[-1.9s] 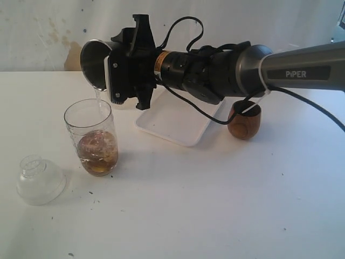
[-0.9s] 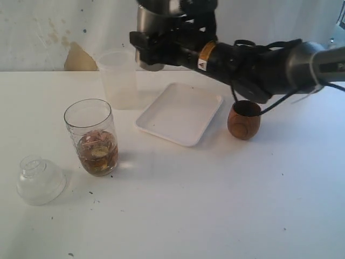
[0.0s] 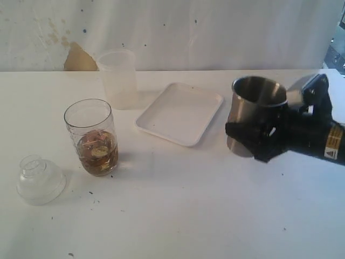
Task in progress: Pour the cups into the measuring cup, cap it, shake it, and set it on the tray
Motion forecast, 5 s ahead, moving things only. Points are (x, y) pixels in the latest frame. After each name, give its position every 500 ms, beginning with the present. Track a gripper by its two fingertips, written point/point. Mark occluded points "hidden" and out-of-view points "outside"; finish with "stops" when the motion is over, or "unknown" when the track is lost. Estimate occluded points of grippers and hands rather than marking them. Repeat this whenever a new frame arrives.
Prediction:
stainless steel cup: (253, 116) (251, 128) (248, 141) (247, 144) stops
robot's right gripper: (225, 129)/(245, 112) (222, 164)/(241, 145) (223, 154)/(242, 139) (219, 154)/(246, 135) (219, 147)/(246, 128) (221, 137)/(250, 116) (231, 96)/(266, 78) (259, 35)/(281, 29) (320, 15)/(320, 15) outside outside

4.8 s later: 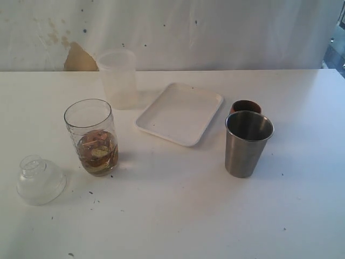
clear domed shaker lid: (40, 181) (40, 181) (40, 181) (40, 181) (40, 181) (40, 181) (40, 181) (41, 181) (39, 183) (27, 158) (42, 110)
robot's left gripper: outside outside outside outside outside outside outside/(28, 160) (15, 162)/(49, 162) (23, 169)/(45, 170) (2, 148)/(24, 151) (10, 75)/(33, 78)

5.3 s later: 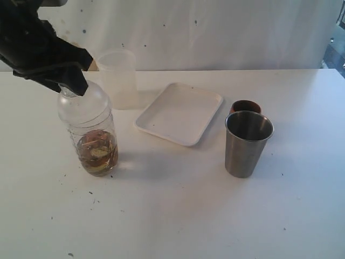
robot's left gripper: (63, 87)/(85, 90) (72, 89)/(92, 93) (65, 84)/(105, 94) (81, 58)/(84, 59) (89, 89)/(89, 89) (93, 72)/(93, 72) (83, 82)/(83, 82) (88, 89)/(88, 89) (90, 90)/(90, 90) (80, 66)/(97, 76) (44, 17)/(94, 30)

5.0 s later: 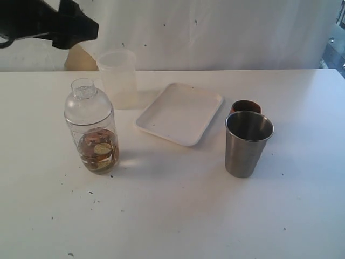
clear domed shaker lid: (88, 103) (88, 103) (88, 103) (88, 103) (89, 90) (75, 40) (50, 26) (22, 33) (3, 35) (3, 30) (20, 21)
clear measuring shaker cup: (93, 136) (93, 136) (93, 136) (93, 136) (96, 125) (89, 84) (65, 77) (38, 83) (21, 87) (17, 82) (19, 71)
robot's left gripper: (44, 17)/(94, 30) (43, 104)/(94, 115) (70, 138)/(116, 149) (79, 127)/(123, 138) (93, 131)/(128, 139) (37, 56)/(83, 58) (91, 65)/(131, 77) (95, 77)/(133, 90) (57, 74)/(97, 83) outside/(38, 70) (6, 59)/(45, 71)

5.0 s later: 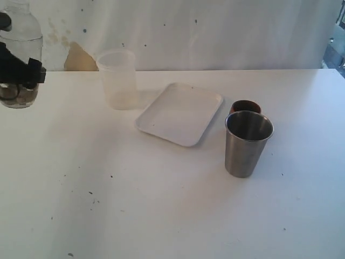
clear domed shaker lid: (20, 21) (60, 24) (81, 31) (85, 31) (88, 31) (93, 33) (95, 33) (96, 33) (97, 39) (94, 45) (94, 33)
clear measuring shaker cup: (19, 71) (47, 65) (58, 58) (55, 50) (54, 43) (58, 36) (60, 34) (61, 33) (63, 37) (60, 41) (60, 32)
robot's left gripper: (6, 59)/(45, 71) (40, 50)/(71, 67) (52, 39)/(75, 63) (48, 24)/(65, 55) (54, 18)/(66, 51) (60, 15)/(67, 49) (63, 15)/(65, 48) (65, 11)/(68, 45) (66, 20)/(70, 53) (65, 21)/(65, 54) (61, 13)/(65, 47)

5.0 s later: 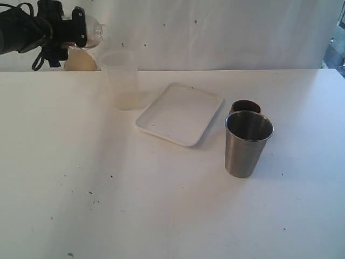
clear domed shaker lid: (94, 32) (98, 24) (96, 29) (94, 34) (96, 34) (97, 33) (98, 32) (98, 32) (99, 31) stops
clear measuring shaker cup: (60, 31) (62, 17) (62, 18) (62, 23) (63, 21) (64, 20) (65, 19) (65, 19) (66, 18) (68, 17) (69, 12)
robot's left gripper: (61, 11)/(65, 45) outside/(70, 26) outside/(67, 30) (67, 2)/(62, 35) (70, 0)/(64, 33) outside/(66, 32) outside/(66, 32) outside/(66, 32) outside/(67, 32) outside/(70, 30) outside/(68, 18)

